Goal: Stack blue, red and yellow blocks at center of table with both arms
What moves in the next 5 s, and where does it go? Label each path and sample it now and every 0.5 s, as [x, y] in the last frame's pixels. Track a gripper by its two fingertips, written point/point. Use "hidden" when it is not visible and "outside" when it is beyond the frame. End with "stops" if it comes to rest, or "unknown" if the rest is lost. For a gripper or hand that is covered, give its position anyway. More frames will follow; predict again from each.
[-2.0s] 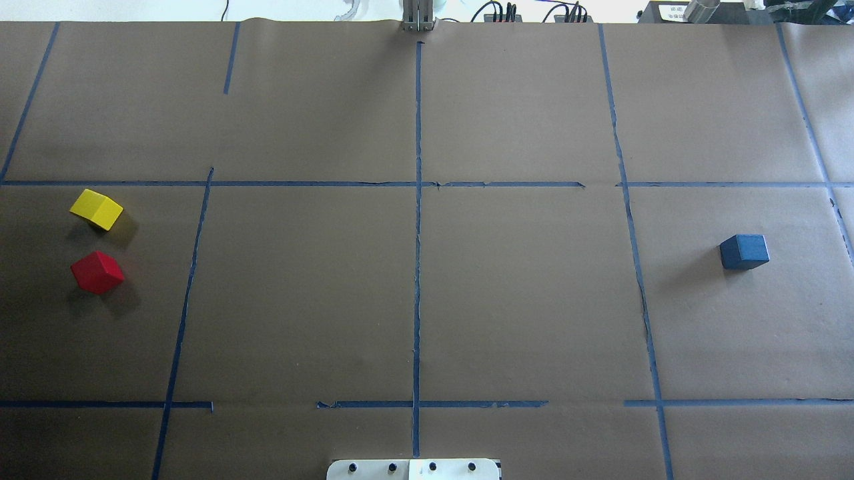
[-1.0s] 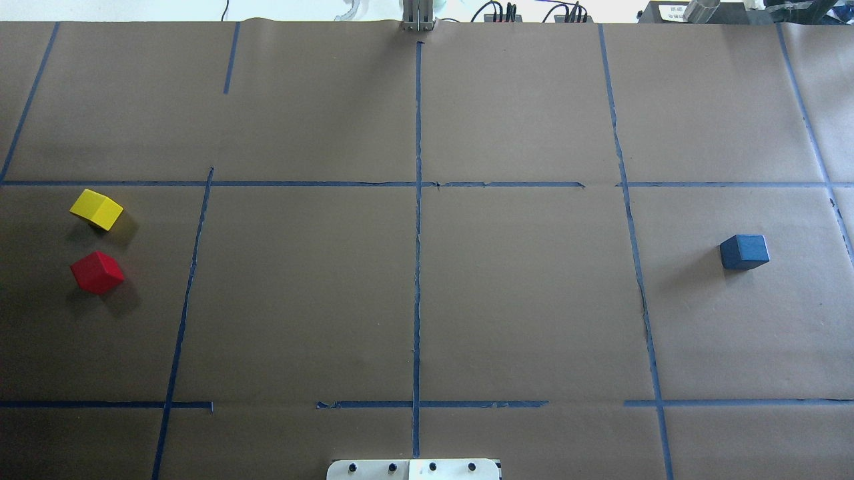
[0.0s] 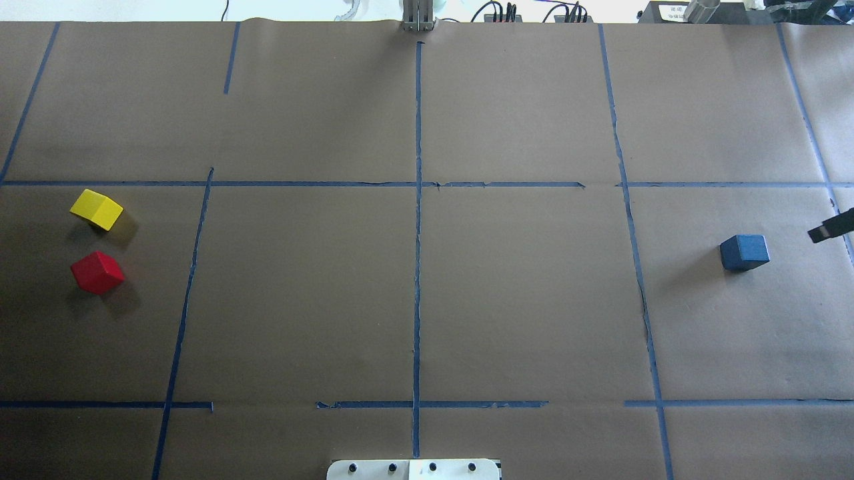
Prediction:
blue block: [745, 252] [745, 252] [745, 252] [743, 253] [704, 232] [571, 243] [455, 249] [421, 253] stops
robot's right gripper: [814, 237]/[853, 224] [745, 240]/[789, 235] [731, 255]/[777, 249] [722, 263]/[758, 257] [695, 240]/[721, 235] [557, 244]/[585, 245] [424, 249]/[452, 256] [407, 253]/[434, 259] [400, 257]/[433, 263] [394, 234]/[443, 244] [467, 195]/[519, 210]

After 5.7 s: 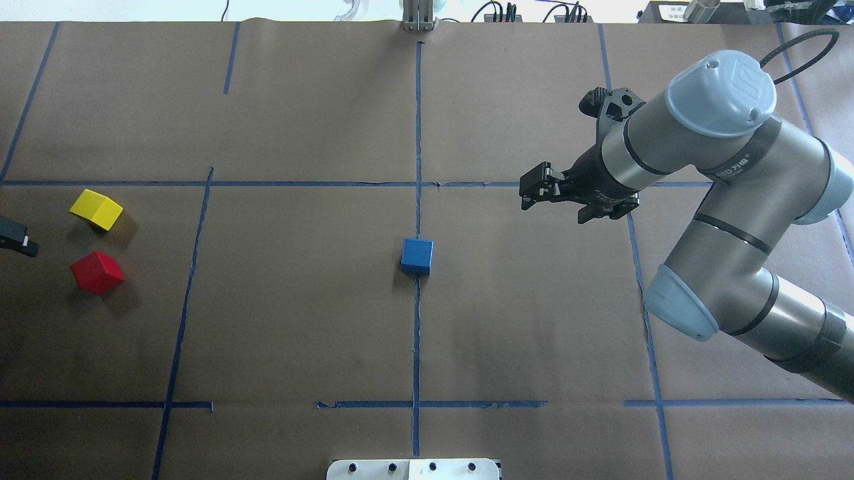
red block: [97, 272] [97, 272] [97, 272] [98, 272] [129, 261] [219, 240] [304, 242] [389, 243] [418, 244] stops
robot's left gripper: outside/[47, 252] [42, 272]/[92, 247] [60, 283]/[110, 257] [77, 285]/[126, 262] [120, 265]/[148, 252] [228, 253]/[256, 242] [353, 260]/[385, 257] [398, 252]/[429, 252] [406, 245]/[436, 245] stops
robot's right gripper: [527, 206]/[578, 218] [529, 210]/[579, 222] [527, 213]/[577, 224] [526, 213]/[577, 224] [527, 209]/[578, 221] [558, 198]/[609, 210] [596, 197]/[648, 206] stops

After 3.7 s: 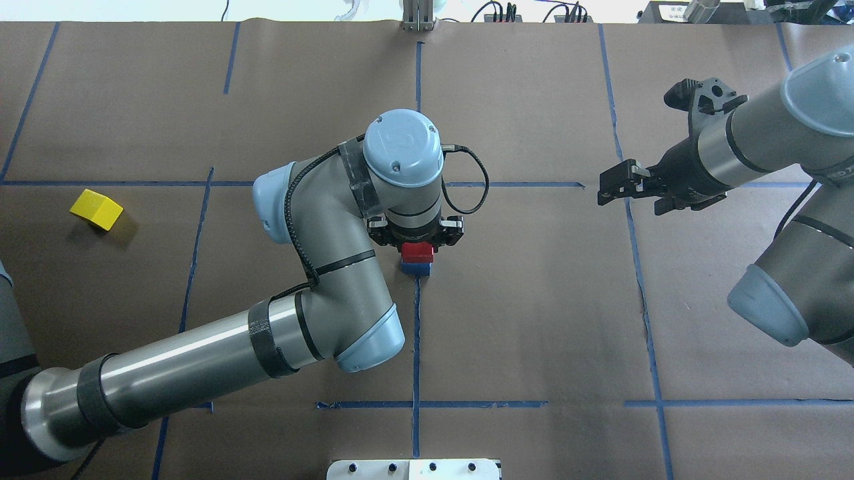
robot's left gripper: [403, 248]/[434, 248] [404, 245]/[435, 245] [403, 244]/[433, 245] [403, 246]/[436, 246] [394, 243]/[446, 243] [308, 228]/[364, 231] [161, 208]/[213, 228] [91, 194]/[136, 216] [61, 186]/[104, 205] [64, 198]/[105, 213] [70, 199]/[111, 214]

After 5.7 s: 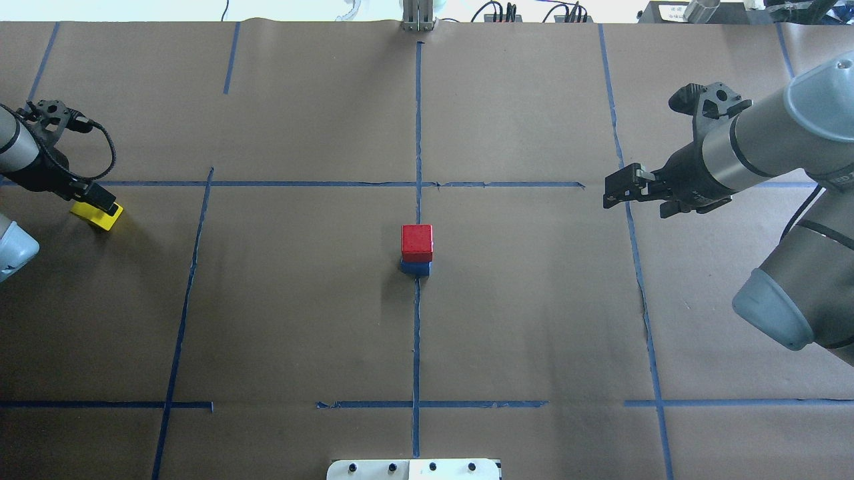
yellow block: [96, 209] [96, 209] [152, 175] [275, 203] [376, 226] [415, 235] stops
robot's left gripper: [76, 198]/[115, 212] [89, 201]/[115, 210] [145, 172]/[171, 176] [271, 190]/[302, 188] [373, 228]/[407, 226] [403, 230]/[436, 228] [402, 226]/[435, 225] [403, 224]/[435, 222] [401, 225]/[434, 223] [402, 227]/[435, 225] [396, 225]/[452, 221]

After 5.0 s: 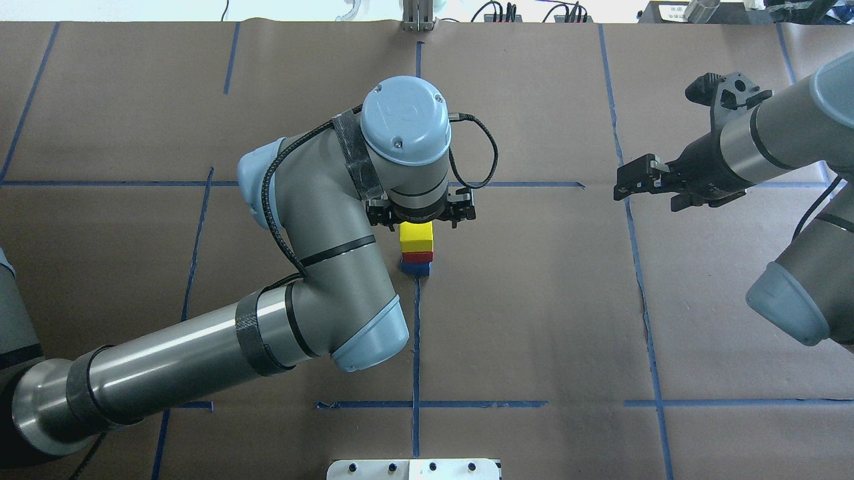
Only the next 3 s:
robot's left gripper: [396, 225]/[452, 221] [337, 217]/[396, 213] [147, 221]/[204, 235] outside outside outside outside
robot's right gripper: [617, 195]/[669, 205] [650, 180]/[702, 189] [761, 166]/[812, 165] outside outside outside outside

